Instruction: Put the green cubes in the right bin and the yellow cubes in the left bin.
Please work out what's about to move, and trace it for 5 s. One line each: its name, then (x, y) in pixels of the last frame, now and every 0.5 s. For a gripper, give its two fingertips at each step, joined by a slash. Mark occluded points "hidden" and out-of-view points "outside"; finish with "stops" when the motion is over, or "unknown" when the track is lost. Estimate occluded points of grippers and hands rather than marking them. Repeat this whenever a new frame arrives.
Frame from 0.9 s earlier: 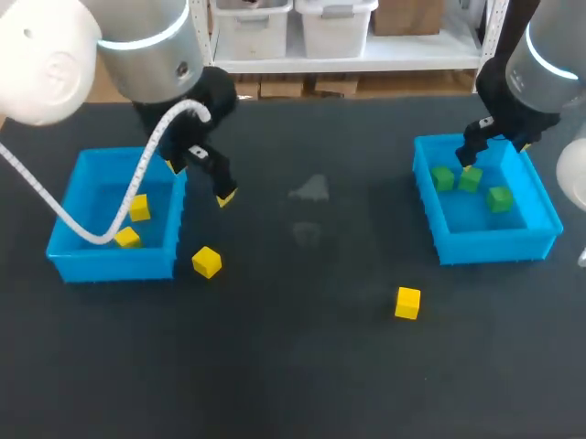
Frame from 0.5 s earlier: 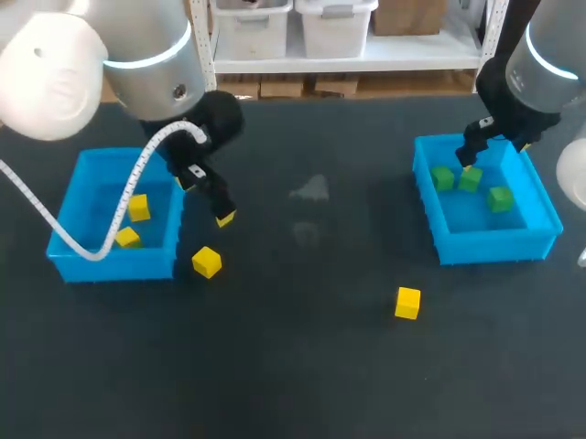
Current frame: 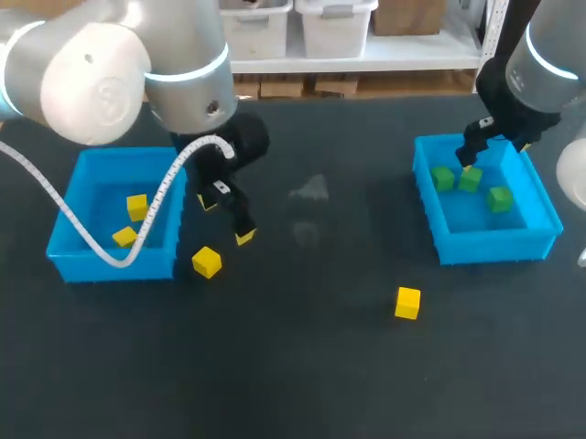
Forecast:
yellow cube: (207, 262) (207, 262) (207, 262) (207, 262) (207, 262) (210, 262) (208, 220) (182, 207) (144, 231) (131, 237) (127, 238)
robot's left gripper: (210, 207)/(241, 239) (201, 221)/(232, 252) (198, 232)/(229, 264) (198, 239)/(230, 270) (200, 248)/(231, 280) (202, 257)/(219, 275) (217, 214)/(230, 224) (157, 180)/(174, 188) (107, 212)/(127, 219) (133, 173)/(185, 195) (227, 155)/(266, 191)

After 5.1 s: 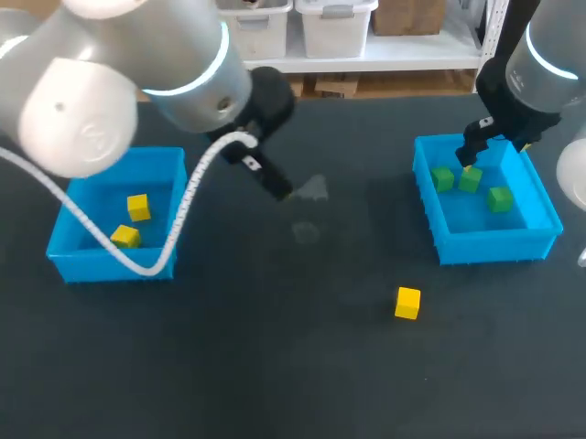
yellow cube: (407, 303) (407, 303) (407, 303) (407, 303) (407, 303) (407, 303) (407, 303) (402, 292) (394, 274) (375, 253) (311, 220)
robot's left gripper: (243, 156)/(279, 194) (318, 167)/(340, 211) (370, 186)/(383, 232) (395, 220)/(397, 266) (402, 250)/(398, 298) (404, 265)/(401, 313) (398, 269)/(398, 317) (400, 273)/(401, 322) (401, 289)/(403, 308) (372, 242)/(378, 259) (315, 196)/(325, 211)

